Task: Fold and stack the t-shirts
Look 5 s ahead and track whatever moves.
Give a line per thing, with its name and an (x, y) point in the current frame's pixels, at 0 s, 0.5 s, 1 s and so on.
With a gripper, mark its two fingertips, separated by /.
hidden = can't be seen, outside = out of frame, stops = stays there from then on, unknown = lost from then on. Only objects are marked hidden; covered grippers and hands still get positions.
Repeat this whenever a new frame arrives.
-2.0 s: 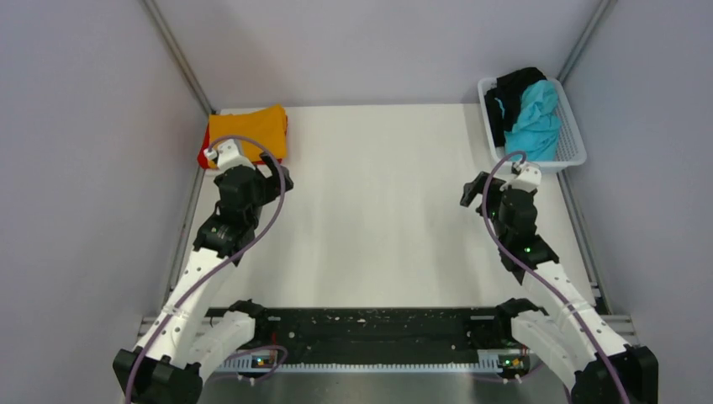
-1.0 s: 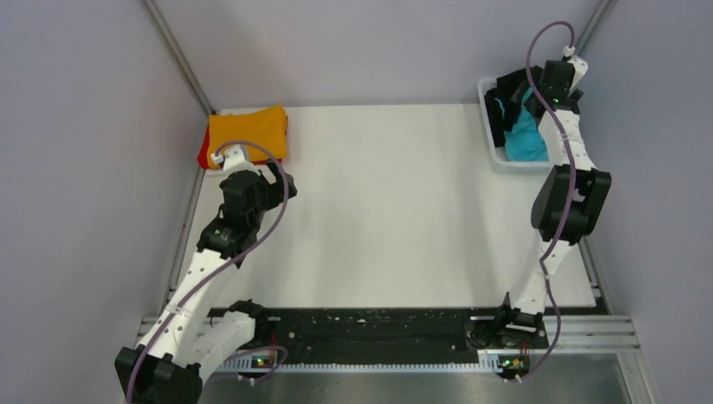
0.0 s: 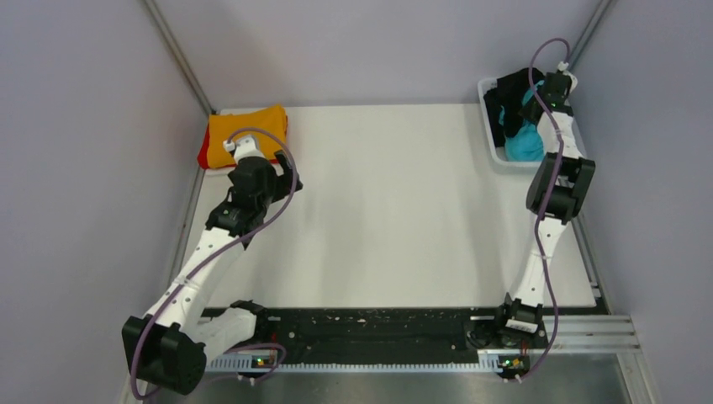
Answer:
turquoise t-shirt: (535, 123) (531, 125) (537, 115) (549, 107) (537, 125) (538, 127) (538, 124) (538, 124) (556, 107) (548, 66) (487, 68)
black t-shirt: (511, 100) (512, 98) (522, 89) (530, 77) (516, 107) (513, 114) stops
robot's right gripper: (523, 114)/(526, 116) (538, 91)/(538, 91) (560, 45)/(560, 45) outside (533, 78)/(549, 86) (536, 103)/(566, 114) (543, 118)/(568, 129) (538, 128)/(545, 131) (567, 105)/(568, 105) (634, 2)/(637, 3) (443, 37)/(444, 37)

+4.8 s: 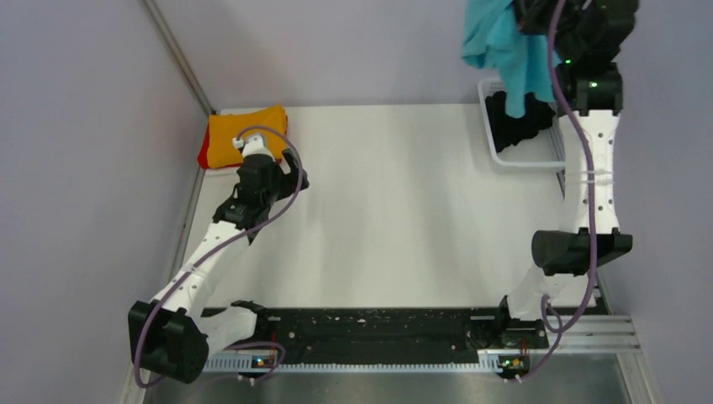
turquoise t-shirt: (513, 42) (437, 117) (377, 180) (369, 190) (369, 190) (369, 190) (368, 190) (373, 168) (385, 178) (387, 193) (375, 205)
robot's left gripper: (275, 184)/(304, 173) (259, 190)/(289, 176) (266, 198)/(295, 184) (303, 218)/(326, 208) (320, 186)/(334, 179) (326, 180)/(336, 177) (329, 178)/(329, 178) (291, 136)/(291, 136) (227, 121)/(227, 121) (237, 98)/(237, 98) (271, 172)/(290, 160)
robot's right gripper: outside (401, 110)/(403, 109) (359, 149)/(384, 137) (418, 173)/(447, 175) (416, 177)/(443, 181) (414, 182)/(439, 186) (412, 176)/(418, 178) (439, 128)/(439, 128) (528, 77)/(528, 77) (531, 98)/(532, 98) (451, 159)/(472, 163)

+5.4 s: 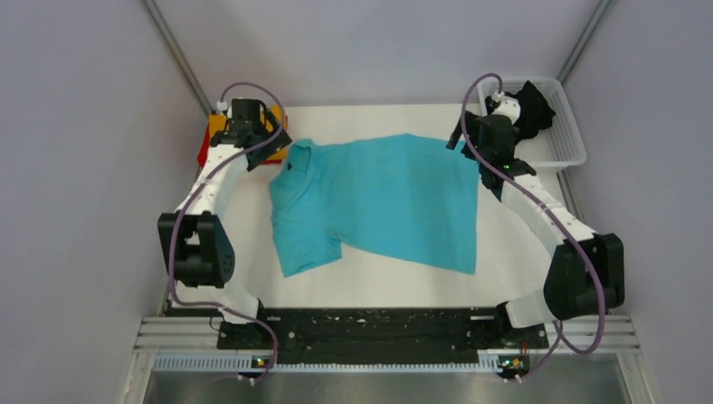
turquoise t-shirt: (374, 201) (374, 201) (374, 201) (374, 201) (374, 200) (374, 199) (374, 199) (374, 199) (378, 186) (376, 162) (354, 169)
robot's left gripper: (261, 161)/(286, 143) (272, 256)/(300, 239) (278, 284)/(294, 270) (285, 273)/(292, 267) (292, 265)/(292, 265) (289, 249)/(289, 249) (289, 251)/(289, 251) (288, 252)/(288, 252) (283, 230)/(283, 230) (248, 125)/(248, 125) (165, 66)/(165, 66)
robot's right gripper: (454, 135)/(485, 145) (455, 155)/(486, 165) (452, 157)/(482, 167) (452, 159)/(482, 169) (453, 164)/(483, 174) (447, 235)/(477, 246) (463, 262)/(482, 271) (467, 263)/(473, 266) (471, 240)/(471, 240) (503, 148)/(504, 149) (578, 101)/(579, 101)

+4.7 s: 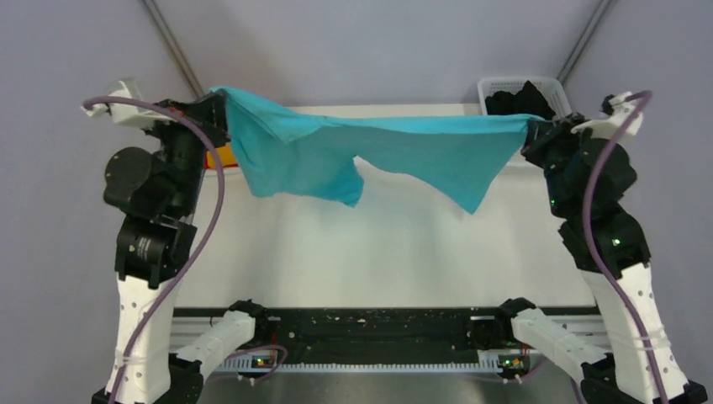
turquoise t-shirt: (371, 151) (340, 184) (365, 233) (376, 249) stops
robot's left gripper: (219, 90)/(219, 90) (115, 68)/(115, 68) (246, 74)/(246, 74) (303, 155)/(303, 155) (309, 141)/(313, 139) (309, 147)/(335, 138) (325, 177)/(342, 167) (328, 182)/(336, 177) (331, 179)/(337, 175) (336, 175)/(336, 175) (344, 158)/(344, 158)
robot's right gripper: (535, 120)/(535, 120) (591, 106)/(592, 106) (528, 143)/(528, 143) (481, 184)/(481, 184) (483, 171)/(485, 172) (462, 161)/(491, 172) (439, 185)/(467, 193) (438, 189)/(467, 196) (438, 193)/(466, 201) stops

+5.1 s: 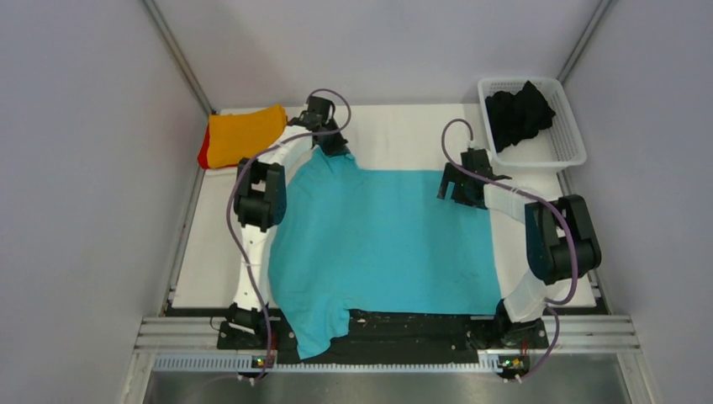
turquoise t-shirt: (377, 243) (379, 239) (378, 239) (379, 233) (381, 217) (382, 208) stops
robot's left gripper: (348, 152)/(348, 152) (351, 143)/(372, 130) (326, 154)/(352, 144) (319, 170)/(342, 158) (319, 150)/(339, 136) (311, 139)/(330, 124) (304, 170)/(332, 157) (301, 286)/(330, 278) (313, 310)/(329, 307) (320, 313)/(320, 313) (335, 280)/(335, 280)
robot's right gripper: (442, 195)/(471, 202) (444, 195)/(473, 202) (446, 190)/(476, 197) (442, 180)/(470, 187) (441, 160)/(468, 167) (434, 149)/(462, 155) (433, 161)/(463, 166) (442, 170)/(472, 179) (442, 169)/(473, 178) (444, 170)/(474, 179) (483, 204)/(511, 222)

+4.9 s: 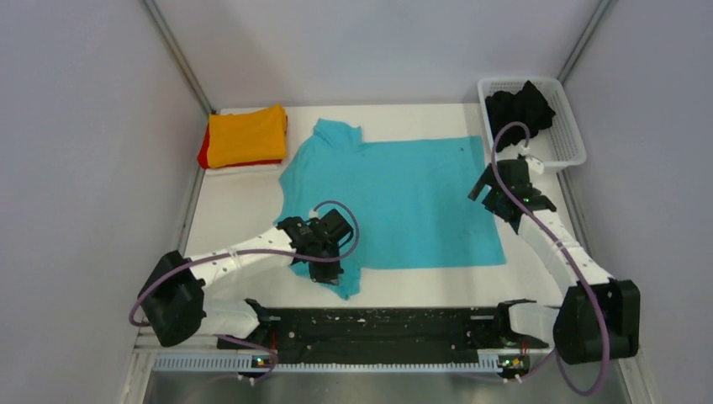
turquoise t-shirt: (383, 205) (383, 204) (383, 204) (383, 203) (383, 196) (383, 189) (383, 185) (383, 183) (383, 183) (383, 183) (384, 210)
robot's left gripper: (336, 283)/(336, 283) (333, 267)/(333, 267) (331, 264)/(331, 264) (332, 255)/(332, 255) (329, 224)/(329, 224) (317, 199)/(317, 199) (311, 182)/(311, 182) (303, 175)/(317, 168) (297, 180)/(322, 165) (310, 214)/(333, 199) (304, 242)/(326, 224)
robot's right gripper: (476, 194)/(505, 210) (486, 245)/(509, 265) (490, 257)/(497, 263) (491, 254)/(491, 254) (488, 224)/(489, 224) (486, 202)/(486, 202) (485, 192)/(485, 192) (484, 191)/(488, 193) (469, 179)/(497, 194) (427, 197)/(454, 205) (435, 229)/(463, 239)

